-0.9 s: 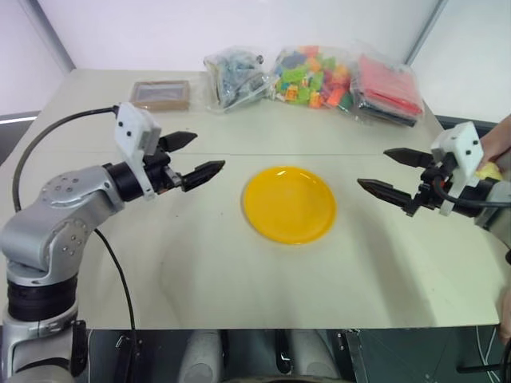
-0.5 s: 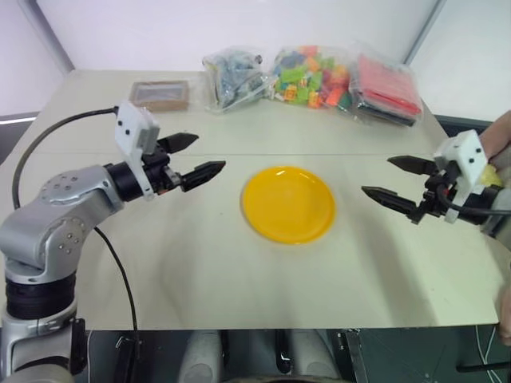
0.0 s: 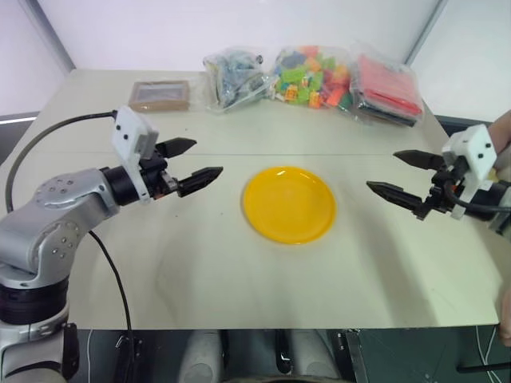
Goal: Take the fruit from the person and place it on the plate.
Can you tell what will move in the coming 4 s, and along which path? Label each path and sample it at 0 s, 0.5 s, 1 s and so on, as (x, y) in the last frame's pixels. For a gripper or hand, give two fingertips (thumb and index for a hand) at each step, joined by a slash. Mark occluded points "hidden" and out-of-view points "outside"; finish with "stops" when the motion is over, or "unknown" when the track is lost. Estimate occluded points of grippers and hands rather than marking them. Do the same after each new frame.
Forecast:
pale yellow bumpy fruit: (485, 176) (420, 119) (361, 78) (352, 74) (349, 65) (342, 52) (342, 50) (341, 49) (322, 134)
left gripper: (196, 141)/(223, 168) (196, 141)/(223, 167) (197, 139)/(225, 165) (199, 134)/(227, 160) (201, 132)/(230, 158) (202, 131)/(231, 157) (202, 130)/(232, 157) (201, 130)/(232, 156) (192, 139)/(222, 165)
right gripper: (393, 154)/(366, 183) (390, 153)/(363, 182) (386, 140)/(358, 168) (375, 88)/(346, 99) (364, 75)/(336, 78) (354, 69)/(325, 71) (351, 60)/(320, 64) (346, 61)/(320, 64) (330, 137)/(308, 148)
person's hand: (485, 161)/(473, 166) (422, 104)/(398, 114) (363, 63)/(333, 81) (354, 62)/(326, 80) (352, 54)/(323, 66) (350, 47)/(319, 47) (351, 48)/(321, 42) (351, 47)/(320, 43) (433, 134)/(391, 122)

